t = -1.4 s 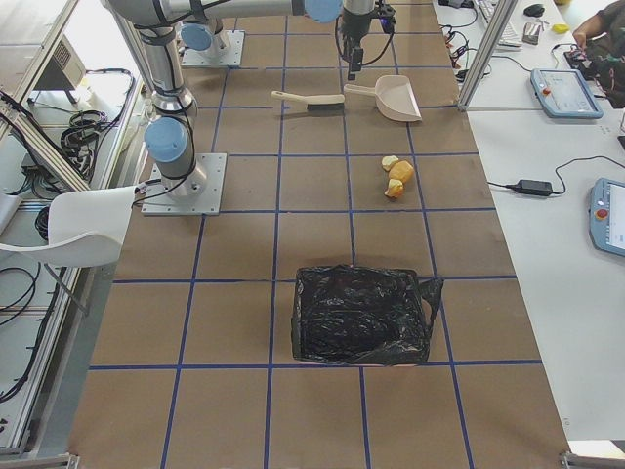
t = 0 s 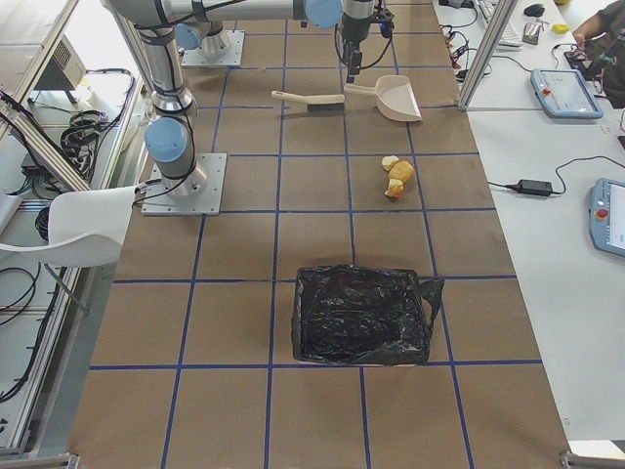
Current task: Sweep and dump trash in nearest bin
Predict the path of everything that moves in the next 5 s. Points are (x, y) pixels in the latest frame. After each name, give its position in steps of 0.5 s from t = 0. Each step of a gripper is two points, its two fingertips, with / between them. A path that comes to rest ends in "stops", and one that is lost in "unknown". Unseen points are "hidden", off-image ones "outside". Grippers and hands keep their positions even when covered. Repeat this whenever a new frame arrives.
beige hand brush: (314, 101) (314, 101) (314, 101) (314, 101) (314, 101) (314, 101) (315, 99) (315, 97) (326, 95) (350, 93) (375, 90)
beige dustpan: (394, 98) (394, 98) (394, 98) (394, 98) (394, 98) (394, 98) (398, 96) (403, 93) (403, 104) (395, 131) (387, 158)
robot's left gripper: (305, 14)/(305, 28) (294, 59)/(293, 74) (291, 85)/(289, 100) (292, 90)/(290, 104) (292, 92)/(290, 104) (291, 96)/(289, 103) (290, 97)/(290, 101) (290, 95)/(289, 99) (293, 90)/(292, 93) (310, 81)/(310, 85) (340, 83)/(341, 86)
robot's right gripper: (346, 63)/(350, 83) (363, 65)/(368, 83) (371, 72)/(376, 88) (367, 78)/(371, 93) (363, 83)/(367, 99) (361, 86)/(364, 98) (362, 89)/(363, 95) (368, 88)/(369, 93) (371, 81)/(373, 87) (359, 98)/(362, 105) (348, 144)/(354, 152)

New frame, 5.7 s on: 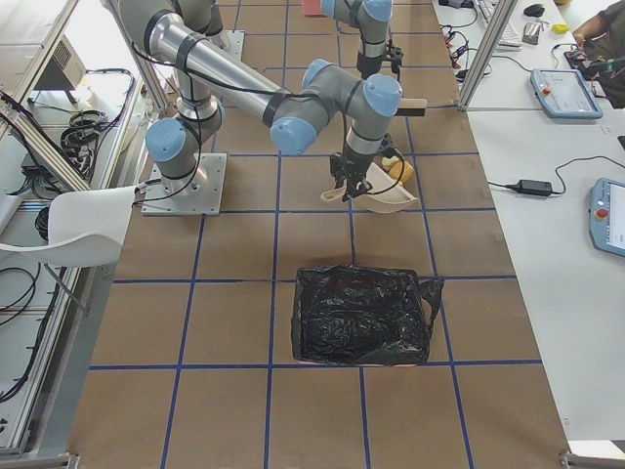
beige hand brush: (397, 106) (395, 120) (392, 135) (387, 149) (382, 162) (376, 175) (366, 180) (356, 183) hidden (366, 86) (348, 84)
beige dustpan: (379, 191) (378, 204) (377, 217) (378, 222) (379, 220) (381, 218) (382, 217) (383, 215) (385, 213) (400, 203) (388, 222)
round orange bun: (401, 172) (401, 172) (401, 172) (398, 179) (393, 192) (388, 205) (383, 209) (378, 213) (381, 210) (395, 200) (376, 220)
bread piece with orange crust: hidden hidden (394, 189) (394, 195) (394, 207) (394, 218) (393, 218) (393, 215) (396, 212) (413, 203) (401, 228)
robot's left gripper: (368, 100)/(368, 104) (370, 113)/(370, 117) (367, 124)/(366, 128) (364, 132)/(363, 136) (360, 146)/(358, 150) (349, 161)/(346, 165) (338, 168)/(335, 171) (329, 165)/(326, 168) (339, 140)/(336, 143) (342, 82)/(340, 85) (306, 64)/(305, 67)
robot's right gripper: (337, 196)/(344, 203) (334, 219)/(342, 226) (338, 232)/(346, 239) (340, 235)/(347, 241) (341, 234)/(349, 240) (344, 230)/(351, 236) (346, 226)/(354, 232) (347, 224)/(355, 231) (349, 224)/(357, 230) (363, 217)/(371, 223) (362, 218)/(370, 225)

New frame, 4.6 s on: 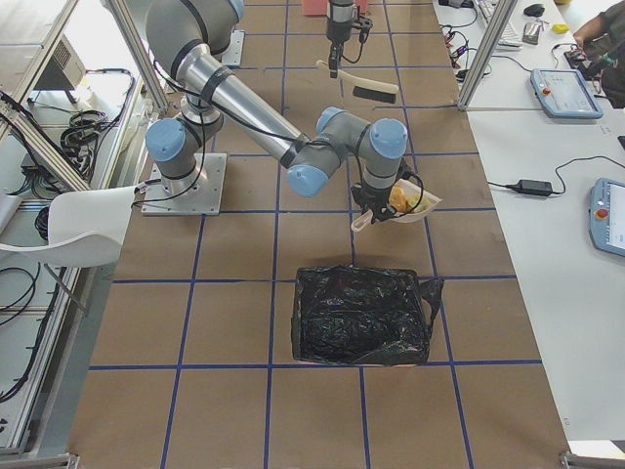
beige hand brush: (366, 86) (344, 84) (322, 82) (319, 87) (319, 93) (317, 97) stops
beige dustpan: (403, 201) (385, 227) (366, 253) (338, 276) (307, 298) (292, 305) (281, 310) (278, 314) (283, 318) (284, 323) (284, 328)
round orange bun: (397, 198) (372, 225) (346, 251) (317, 272) (287, 291) (280, 290) (275, 289) (275, 294) (279, 299) (279, 304) (279, 308)
pale yellow chunk: hidden hidden (360, 227) (340, 244) (315, 264) (302, 271) (292, 277) (289, 280) (291, 283) (291, 287) (291, 291)
bread piece with orange crust: (416, 201) (397, 234) (379, 266) (350, 293) (318, 318) (303, 325) (292, 330) (290, 334) (295, 338) (297, 341) (299, 345)
robot's left gripper: (337, 74)/(336, 77) (301, 65)/(300, 68) (294, 71)/(293, 74) (295, 83)/(294, 86) (295, 88)/(294, 91) (292, 93)/(292, 97) (291, 95)/(290, 98) (291, 93)/(290, 99) (294, 90)/(292, 99) (318, 65)/(314, 77) (338, 23)/(334, 36)
robot's right gripper: (366, 216)/(374, 222) (357, 221)/(365, 228) (311, 261)/(317, 272) (255, 293)/(258, 306) (233, 302)/(235, 316) (219, 305)/(220, 318) (212, 306)/(213, 320) (207, 310)/(208, 324) (212, 316)/(214, 330) (216, 319)/(218, 334) (217, 327)/(220, 341)

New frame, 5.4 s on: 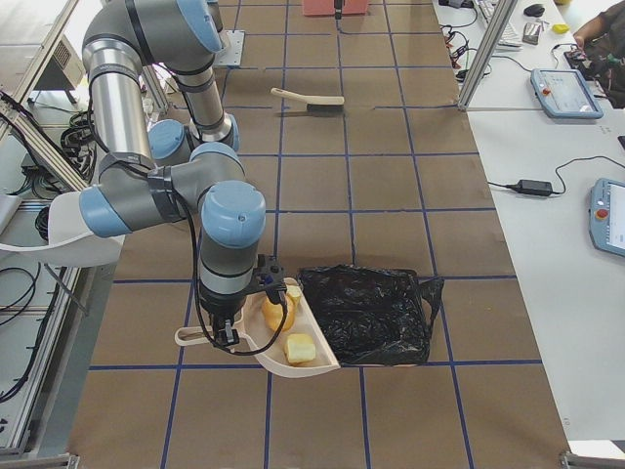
beige dustpan: (284, 332) (298, 342) (313, 348) (330, 350) (347, 352) (357, 349) (358, 339) (358, 329) (371, 267) (384, 206) (394, 166)
round orange bun: (278, 312) (292, 319) (308, 322) (329, 318) (351, 315) (363, 313) hidden hidden hidden (358, 312) (358, 312)
pale yellow chunk: (291, 294) (298, 302) (308, 307) (321, 306) (335, 306) (343, 306) hidden hidden hidden (352, 291) (352, 291)
bread piece with orange crust: (300, 348) (329, 335) (348, 326) hidden hidden hidden hidden hidden hidden (339, 323) (339, 323)
robot's left gripper: (344, 2)/(342, 13) outside/(339, 0) outside stops
robot's right gripper: (217, 334)/(221, 348) (234, 350)/(242, 363) (258, 357)/(267, 370) (279, 364)/(290, 376) (293, 363)/(306, 374) (297, 366)/(311, 376) (302, 361)/(315, 371) (294, 324)/(303, 336) (303, 261)/(308, 272) (327, 197)/(331, 207) (344, 156)/(347, 165)

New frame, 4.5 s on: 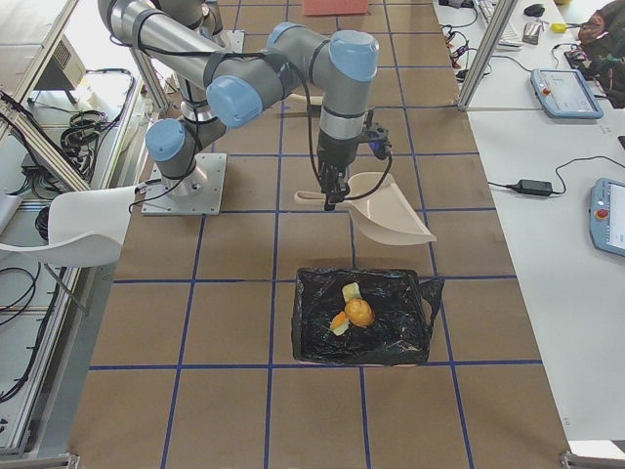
beige dustpan: (383, 209) (393, 170) (403, 130) (402, 116) (398, 105) (395, 97) (391, 98) (389, 100) stops
robot's right gripper: (325, 202)/(328, 211) (343, 160)/(346, 169) (356, 119)/(358, 127) (370, 97)/(371, 103) (367, 88)/(367, 94) (360, 88)/(360, 94) (357, 91)/(357, 97) (356, 93)/(357, 99) (357, 88)/(358, 99) (364, 80)/(366, 96) (376, 73)/(377, 93)

